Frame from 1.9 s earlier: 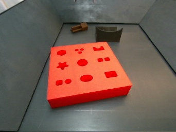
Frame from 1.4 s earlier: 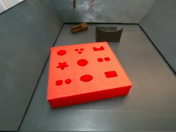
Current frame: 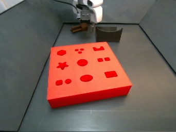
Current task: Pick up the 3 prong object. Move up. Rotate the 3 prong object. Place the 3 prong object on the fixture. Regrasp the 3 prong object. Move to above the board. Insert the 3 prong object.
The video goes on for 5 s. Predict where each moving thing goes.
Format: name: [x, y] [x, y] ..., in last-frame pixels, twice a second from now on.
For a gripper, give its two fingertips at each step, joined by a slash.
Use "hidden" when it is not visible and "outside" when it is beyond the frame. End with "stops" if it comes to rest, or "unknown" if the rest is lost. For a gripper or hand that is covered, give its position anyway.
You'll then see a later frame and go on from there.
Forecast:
brown 3 prong object: [80, 28] [80, 28] [80, 28] [81, 26] [80, 23] [75, 18] [71, 13] [70, 12] [71, 12] [73, 11] [75, 11]
gripper: [92, 31]/[82, 27] [87, 30]/[83, 28] [87, 30]/[83, 28] [88, 29]/[84, 27] [88, 24]/[84, 22] [84, 20]/[80, 18] [81, 16]/[77, 14] [80, 17]/[78, 14] [79, 17]/[80, 14] [78, 17]/[81, 14] [77, 16]/[82, 14]

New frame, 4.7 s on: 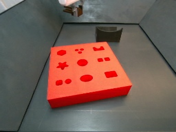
brown 3 prong object: [74, 11] [76, 10] [77, 10] [78, 11] [78, 15] [79, 24] [79, 28] stops
gripper: [77, 17]/[81, 14] [76, 16]/[82, 14] [76, 16]/[83, 15] [76, 16]/[83, 15] [76, 21]/[82, 20] [76, 29]/[83, 29] [73, 33]/[87, 32] [72, 24]/[87, 23] [71, 15]/[87, 13] [71, 18]/[86, 14] [73, 19]/[84, 14]

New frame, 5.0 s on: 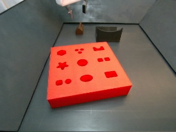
gripper: [73, 19]/[84, 14] [75, 19]/[82, 13] [78, 19]/[80, 13] [81, 19]/[77, 13] [83, 18]/[75, 14] [85, 18]/[73, 15] [86, 17]/[71, 16] [87, 16]/[71, 16] [86, 24]/[71, 24] [86, 31]/[72, 31] [83, 33]/[76, 33]

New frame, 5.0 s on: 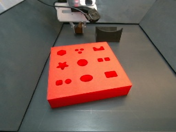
brown 3 prong object: [79, 28] [78, 20] [78, 12] [78, 2] hidden [88, 1] [96, 2] [103, 2] [109, 1] [110, 3] [110, 9]
gripper: [83, 33]/[76, 33] [82, 25]/[76, 26] [83, 17]/[76, 18] [82, 6]/[75, 6] [84, 1]/[76, 2] [93, 4]/[85, 5] [102, 7]/[93, 7] [109, 5]/[101, 6] [116, 4]/[108, 5] [117, 3]/[108, 4] [115, 9]/[107, 9]

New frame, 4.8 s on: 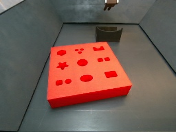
brown 3 prong object: [110, 4] [109, 17] [109, 22] [109, 27] [109, 29] stops
gripper: [117, 4]/[108, 4] [114, 19]/[106, 18] [114, 27]/[107, 27] [118, 28]/[103, 27] [122, 19]/[104, 18] [124, 5]/[105, 4] [127, 1]/outside [126, 2]/outside [125, 1]/outside outside outside

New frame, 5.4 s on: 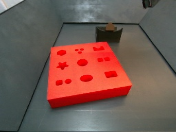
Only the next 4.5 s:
brown 3 prong object: [109, 29] [109, 29] [109, 29] [109, 29] [109, 29] [109, 25] [109, 13] [109, 2] hidden hidden
gripper: outside [120, 5]/[101, 4] [117, 17]/[100, 17] [116, 27]/[100, 28] [116, 29]/[100, 30] [112, 26]/[105, 26] [113, 16]/[105, 15] [114, 2]/[105, 0] outside outside

